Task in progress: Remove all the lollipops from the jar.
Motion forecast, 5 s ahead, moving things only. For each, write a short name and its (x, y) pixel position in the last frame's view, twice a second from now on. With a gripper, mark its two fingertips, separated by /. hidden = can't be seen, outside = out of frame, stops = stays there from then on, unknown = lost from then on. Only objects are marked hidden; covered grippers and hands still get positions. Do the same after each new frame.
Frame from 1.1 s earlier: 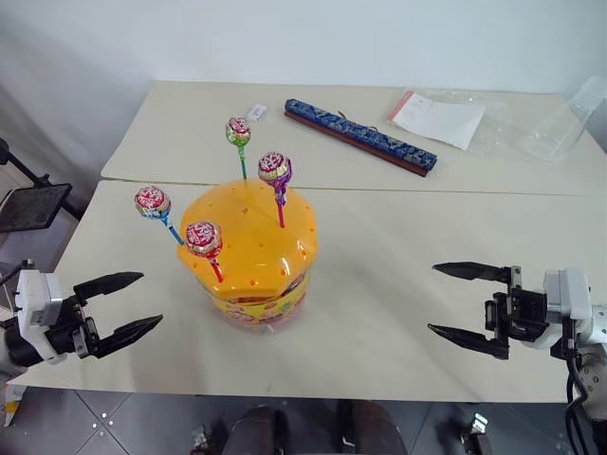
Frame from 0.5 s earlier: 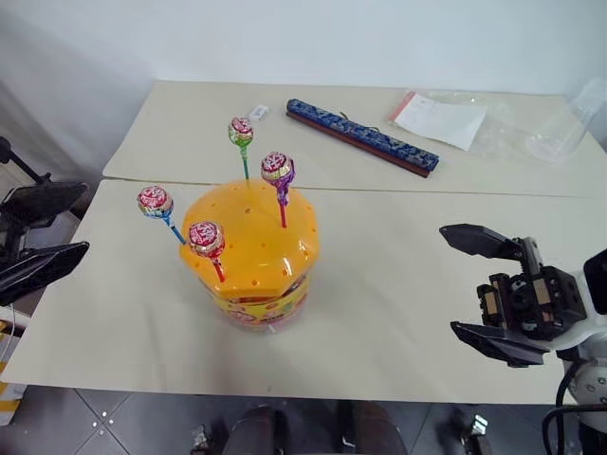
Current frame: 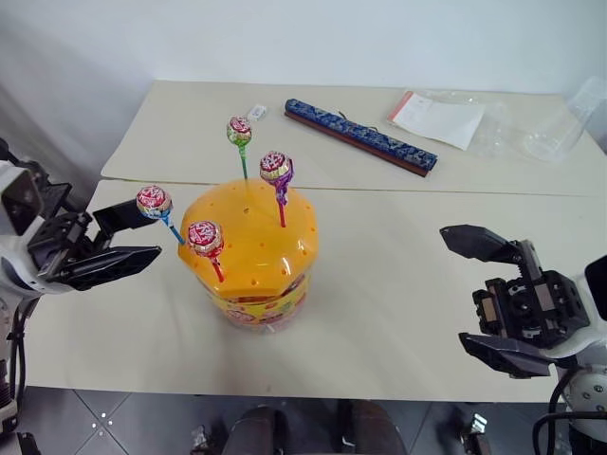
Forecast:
blue lollipop: (159, 211) (149, 172) (97, 211) (114, 297) (110, 292) (112, 292) (115, 292) (111, 296) (118, 290) (118, 290) hidden
green lollipop: (240, 142) (236, 145) (223, 147) (231, 145) (235, 137) (213, 106) (192, 75) (143, 182) (157, 313) (164, 323) (164, 323)
red lollipop: (207, 246) (207, 254) (197, 256) (203, 253) (213, 250) (214, 247) (215, 245) (201, 253) (214, 250) (213, 250) (209, 250)
purple lollipop: (277, 181) (285, 185) (266, 186) (274, 185) (279, 184) (281, 183) (282, 183) (278, 183) (284, 182) (281, 182) (277, 182)
left gripper: (167, 205)/(161, 249) (159, 186)/(163, 190) (104, 229)/(106, 232) (115, 285)/(121, 291) (103, 204)/(121, 224) (144, 152)/(155, 166) (185, 100)/(190, 107) (151, 195)/(154, 198) (154, 308)/(159, 317) (158, 258)/(170, 300) (203, 235)/(207, 309)
right gripper: (439, 229)/(458, 335) (429, 234)/(430, 326) (404, 246)/(410, 338) (391, 263)/(400, 345) (431, 241)/(432, 323) (447, 215)/(439, 298) (462, 189)/(447, 273) (419, 218)/(425, 312) (396, 278)/(421, 369) (416, 262)/(436, 353) (461, 239)/(477, 342)

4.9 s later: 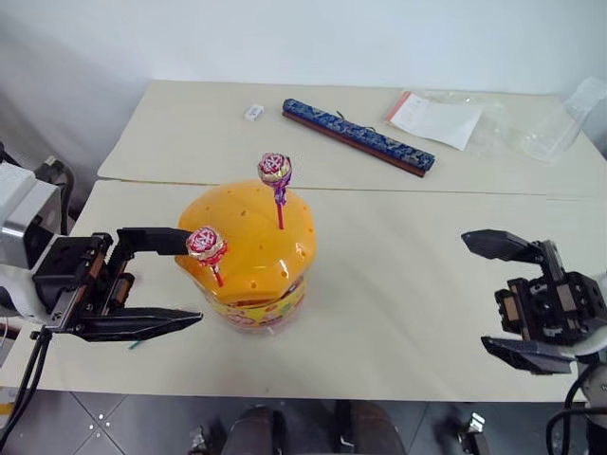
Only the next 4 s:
blue lollipop: hidden (118, 290) (118, 290) (112, 295) (106, 299) (102, 302) (100, 304) (98, 306) (95, 309)
green lollipop: (164, 323) (164, 323) (164, 323) (161, 327) (155, 330) (151, 332) (150, 334) stops
red lollipop: (208, 251) (215, 246) (167, 153) (148, 281) (167, 303) stops
purple lollipop: (276, 182) (282, 180) (280, 180) (275, 188) (266, 190) (258, 190) (304, 206) (380, 235) (457, 263)
left gripper: (199, 234)/(203, 316) (217, 238)/(223, 282) (194, 183)/(198, 188) (150, 292)/(153, 295) (136, 268)/(156, 291) (105, 201)/(98, 240) (107, 196)/(93, 246) (120, 208)/(111, 260) (134, 219)/(129, 273)
right gripper: (461, 235)/(481, 338) (462, 254)/(463, 357) (451, 235)/(451, 342) (381, 267)/(400, 359) (374, 232)/(379, 305) (301, 188)/(305, 252) (314, 203)/(316, 253) (385, 237)/(385, 266) (456, 271)/(455, 279)

